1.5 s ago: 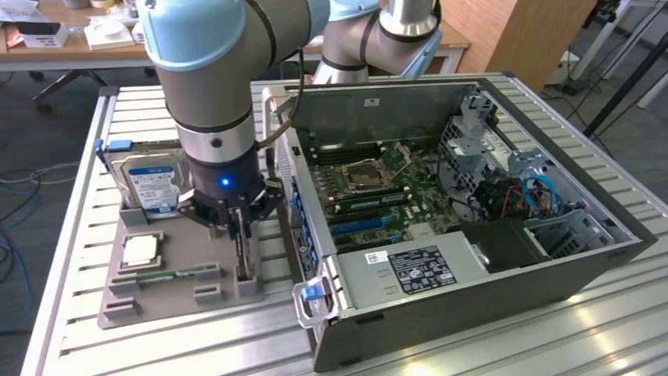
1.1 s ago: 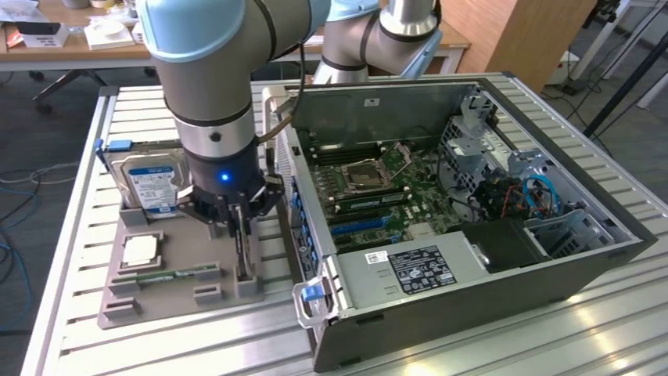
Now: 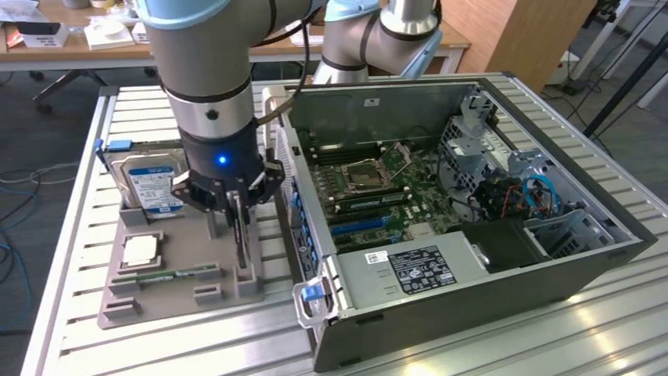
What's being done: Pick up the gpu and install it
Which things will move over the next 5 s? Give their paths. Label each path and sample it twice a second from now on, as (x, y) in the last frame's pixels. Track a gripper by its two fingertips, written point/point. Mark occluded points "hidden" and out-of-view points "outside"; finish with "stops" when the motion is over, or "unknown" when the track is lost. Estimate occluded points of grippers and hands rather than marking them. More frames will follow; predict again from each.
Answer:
graphics card: (239, 226) (238, 216) (237, 207) (235, 198) (234, 189) (233, 177) (231, 164) (229, 151) (228, 140) (229, 138) (231, 135)
gripper: (247, 224)/(235, 226) (246, 216)/(233, 218) (244, 207)/(231, 209) (243, 196)/(230, 198) (242, 186)/(228, 188) (240, 176)/(226, 178) (239, 165)/(224, 167) (237, 153)/(222, 155) (235, 137)/(219, 139) (234, 129)/(218, 130) (235, 128)/(219, 130)

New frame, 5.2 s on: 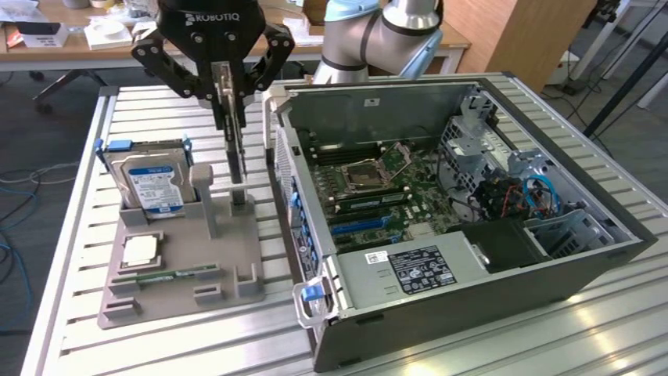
graphics card: (232, 134) (245, 132) (261, 129) (277, 128) (292, 127) (307, 125) (321, 124) (335, 123) (346, 123) (357, 122) (367, 121)
gripper: (238, 128)/(222, 129) (250, 126)/(234, 128) (265, 125)/(250, 127) (280, 124)/(265, 125) (295, 122)/(280, 124) (309, 121)/(294, 122) (323, 119)/(309, 121) (335, 118)/(321, 120) (345, 118)/(332, 119) (355, 117)/(342, 118) (365, 116)/(352, 117)

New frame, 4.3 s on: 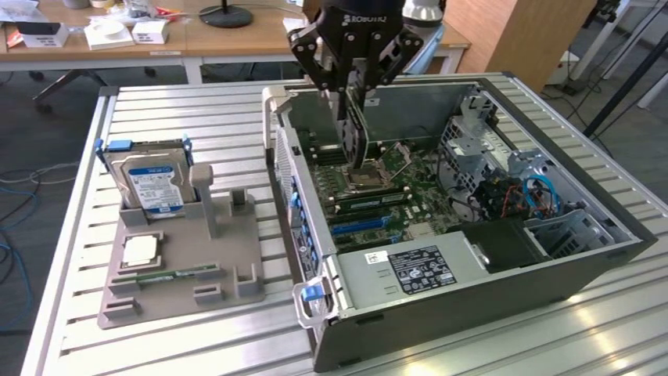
graphics card: (353, 122) (363, 122) (373, 121) (383, 120) (394, 120) (403, 119) (410, 118) (415, 118) (418, 118) (421, 118) (424, 117)
gripper: (351, 117)/(338, 119) (361, 116)/(348, 118) (371, 116)/(358, 117) (381, 115)/(368, 116) (391, 114)/(378, 115) (400, 114)/(388, 115) (410, 113)/(398, 114) (414, 113)/(402, 114) (417, 113)/(404, 114) (424, 112)/(412, 113) (426, 112)/(413, 113)

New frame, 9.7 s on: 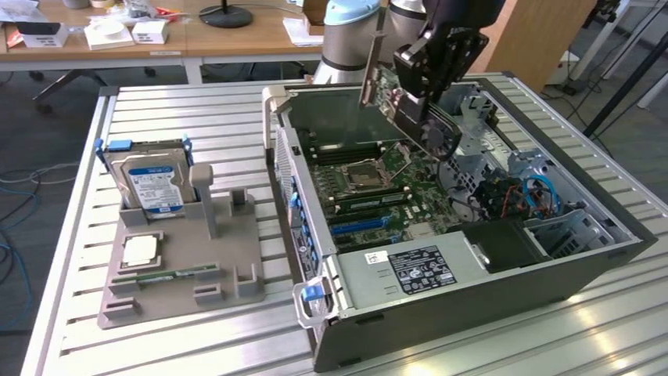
graphics card: (415, 115) (413, 115) (410, 115) (408, 115) (405, 115) (404, 116) (403, 117) (401, 118) stops

